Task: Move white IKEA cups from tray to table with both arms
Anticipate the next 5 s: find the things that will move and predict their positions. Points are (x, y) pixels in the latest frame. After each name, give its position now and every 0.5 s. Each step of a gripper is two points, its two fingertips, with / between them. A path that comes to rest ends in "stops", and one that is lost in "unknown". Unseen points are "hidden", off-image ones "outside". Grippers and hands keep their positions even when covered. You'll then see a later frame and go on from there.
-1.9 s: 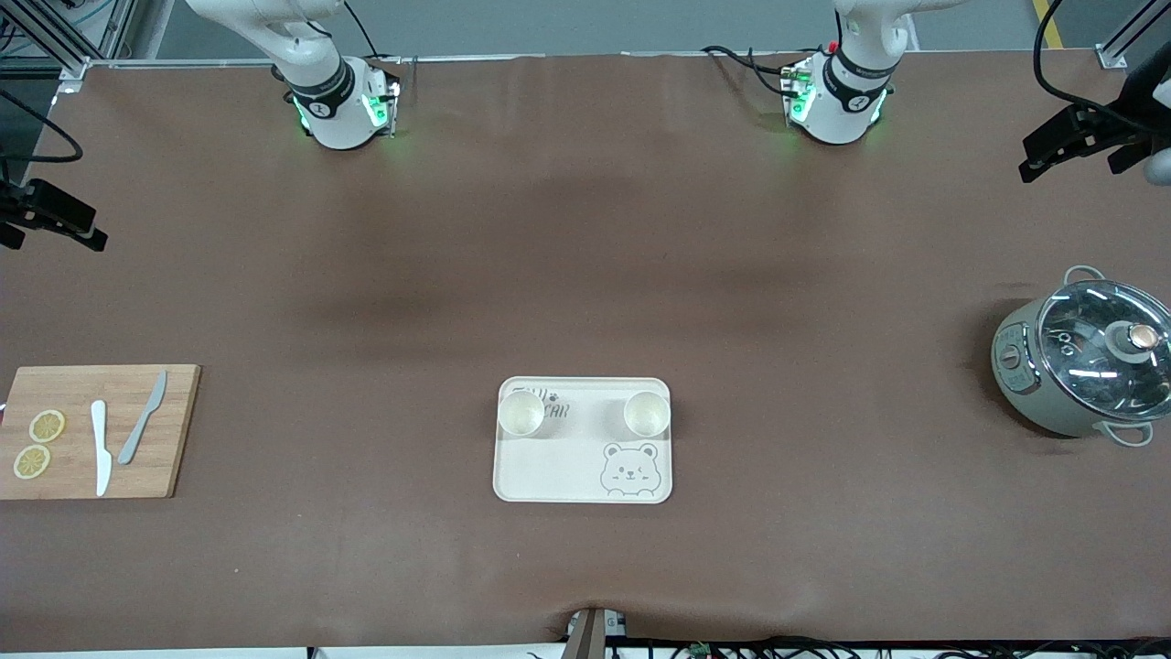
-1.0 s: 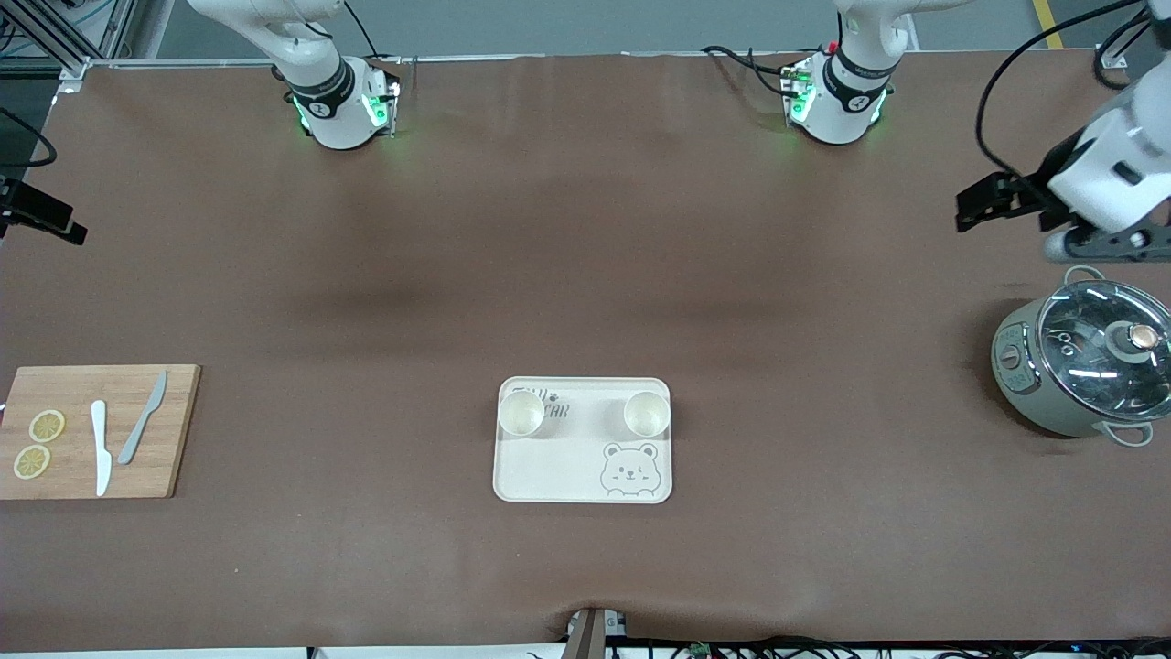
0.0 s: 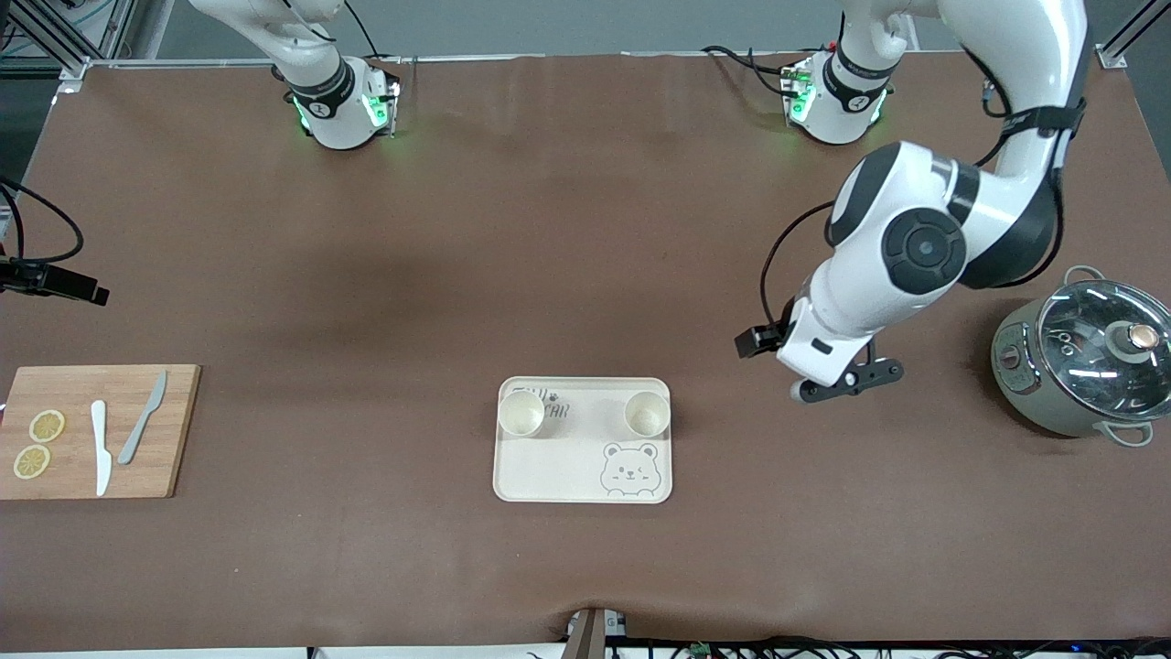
white cup: (646, 414) (646, 414) (646, 414) (646, 414) (654, 416) (716, 413) (835, 373) (865, 358) stops
white cup: (521, 414) (521, 414) (521, 414) (521, 414) (521, 414) (521, 414) (521, 414) (521, 414) (521, 414) (516, 412) (478, 407)
robot's left gripper: (748, 351)/(805, 337) (673, 407)/(722, 390) (662, 414)/(700, 400) (653, 405)/(676, 398) (663, 418)/(665, 418) (735, 411)/(737, 411) (862, 374)/(864, 374) (882, 362)/(883, 362) (876, 356)/(878, 356) (873, 362)/(897, 361) (890, 368)/(942, 364)
robot's right gripper: (39, 289)/(104, 298) (49, 295)/(112, 305) (49, 296)/(112, 305) (57, 313)/(119, 322) (131, 367)/(190, 372) (260, 356)/(309, 375) (393, 362)/(437, 388) (452, 371)/(489, 402) (488, 381)/(512, 404) (514, 400)/(515, 401) (470, 397)/(472, 398)

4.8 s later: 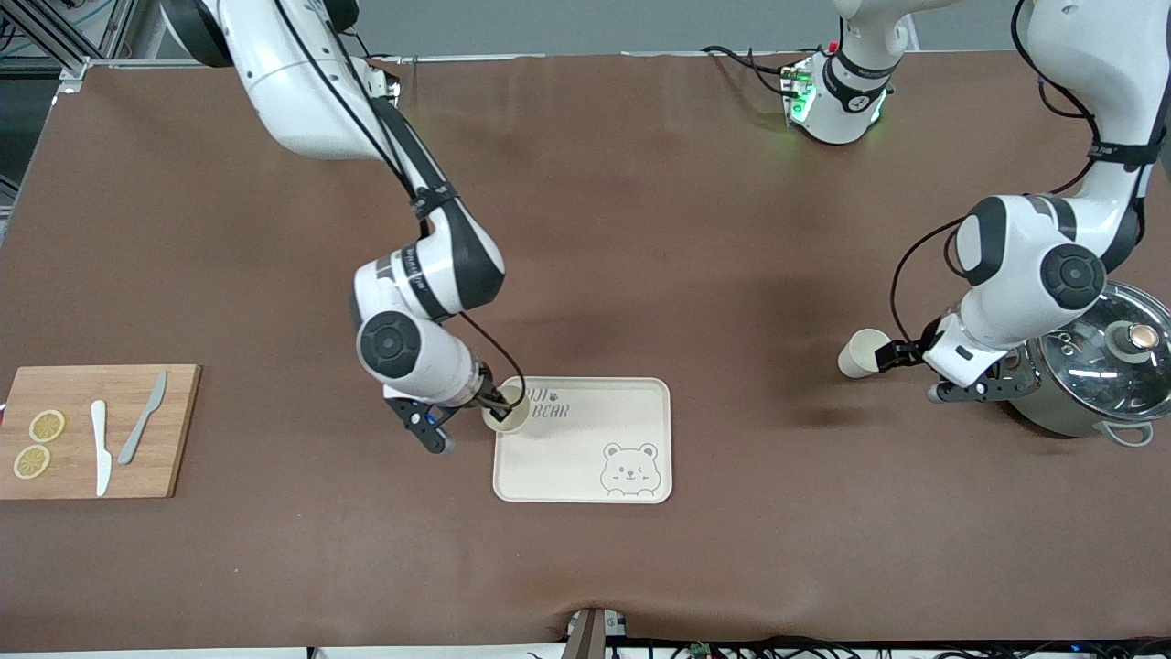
white cup: (507, 408) (431, 405) (364, 370) (300, 331) (289, 309) (275, 303) (287, 294) stops
robot's left gripper: (882, 368)/(929, 366) (880, 359)/(932, 356) (840, 354)/(892, 346) (834, 359)/(884, 347) (910, 339)/(965, 321) (979, 310)/(1045, 288) (997, 284)/(1069, 265) (1010, 221)/(1091, 206) (1021, 203)/(1106, 196) (1015, 207)/(1098, 200) (1013, 206)/(1096, 200)
robot's right gripper: (496, 396)/(497, 397) (419, 398)/(420, 398) (326, 367)/(327, 367) (279, 330)/(280, 330) (270, 308)/(271, 308) (255, 304)/(256, 304) (268, 294)/(270, 294) (266, 291)/(267, 291) (264, 291)/(271, 290) (248, 284)/(279, 283) (203, 298)/(236, 297)

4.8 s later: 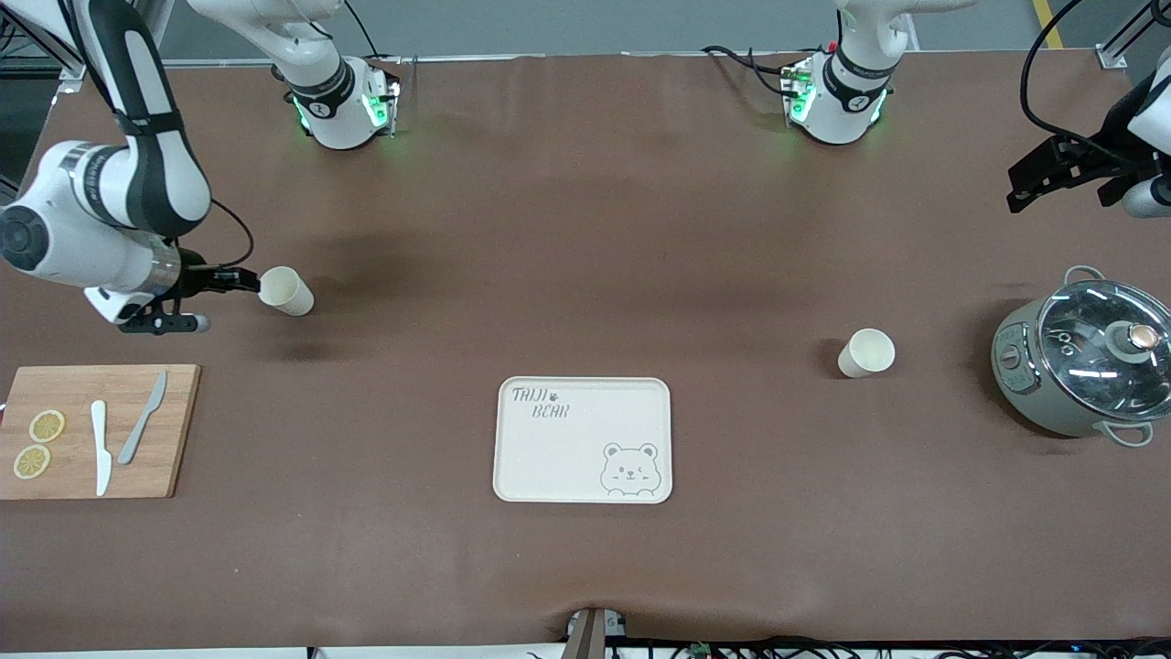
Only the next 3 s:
robot's right gripper: (225, 287)/(257, 286) (163, 308)/(200, 306) (114, 293)/(167, 286) (55, 271)/(116, 265) (73, 275)/(133, 270) (82, 278)/(140, 273) (82, 277)/(141, 272)

